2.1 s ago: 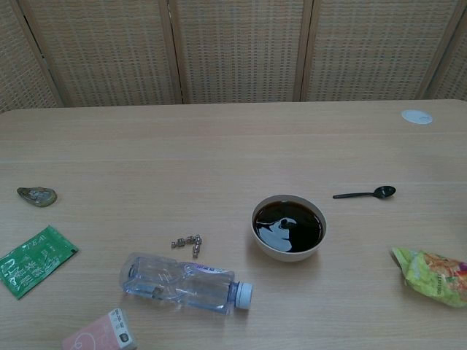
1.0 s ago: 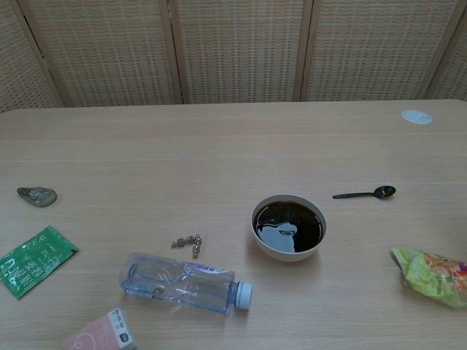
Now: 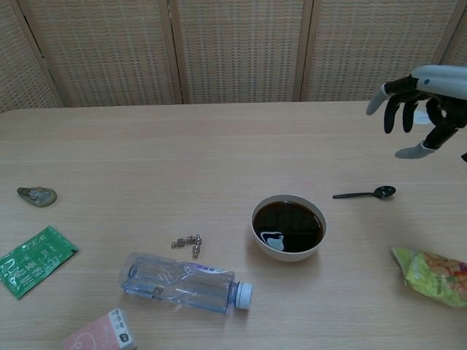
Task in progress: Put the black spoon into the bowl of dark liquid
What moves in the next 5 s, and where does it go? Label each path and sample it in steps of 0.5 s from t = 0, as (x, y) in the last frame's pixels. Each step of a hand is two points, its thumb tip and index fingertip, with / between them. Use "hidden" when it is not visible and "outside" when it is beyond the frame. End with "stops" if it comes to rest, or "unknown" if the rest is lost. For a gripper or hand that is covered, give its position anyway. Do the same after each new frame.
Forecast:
black plastic spoon: (367, 193) (367, 193) (367, 193) (367, 193) (367, 193) (367, 193) (366, 192) (363, 190) (360, 188) (355, 186) (347, 174)
five-fingered robot hand: (396, 155)/(368, 114) (366, 163)/(355, 143) (349, 173)/(343, 159) (343, 180)/(340, 172) (343, 189)/(341, 182) (345, 196)/(344, 190) (346, 197)/(345, 191) (347, 196)/(345, 192) (346, 196)/(345, 192) (340, 192)/(339, 189) (332, 175)/(330, 171)

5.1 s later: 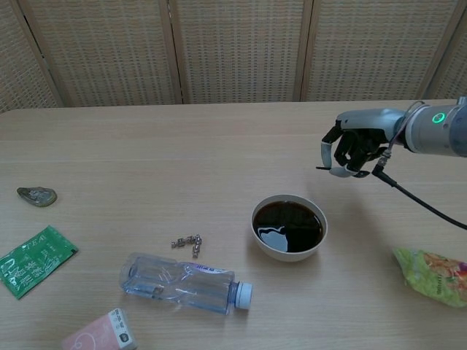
black plastic spoon: (345, 171) (318, 167) (284, 168) (266, 181) (263, 197) (271, 211) (281, 217) (279, 217) (284, 215) (279, 219) (283, 215)
five-fingered robot hand: (330, 171)/(328, 167) (306, 157)/(303, 152) (276, 154)/(273, 148) (257, 166)/(256, 161) (253, 182)/(251, 177) (261, 197)/(259, 191) (271, 205)/(270, 199) (267, 207)/(266, 200) (271, 204)/(270, 198) (266, 209)/(265, 203) (270, 203)/(268, 197)

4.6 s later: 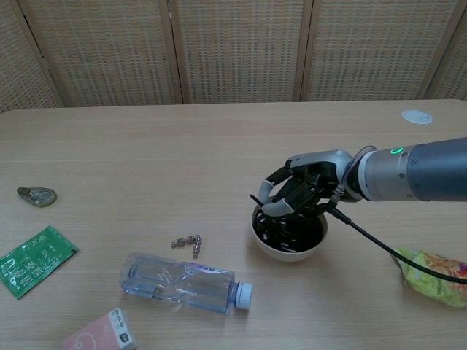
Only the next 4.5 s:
black plastic spoon: (275, 218) (285, 214) (296, 216) (293, 214) (291, 214) (294, 218) (287, 227) (276, 241) stops
five-fingered robot hand: (262, 209)/(261, 203) (271, 202)/(270, 196) (285, 206)/(284, 199) (281, 204)/(280, 197) (279, 203)/(278, 198) (282, 209)/(280, 203) (282, 216)/(280, 206) (287, 205)/(284, 188) (318, 158)/(316, 138) (355, 136)/(353, 111)

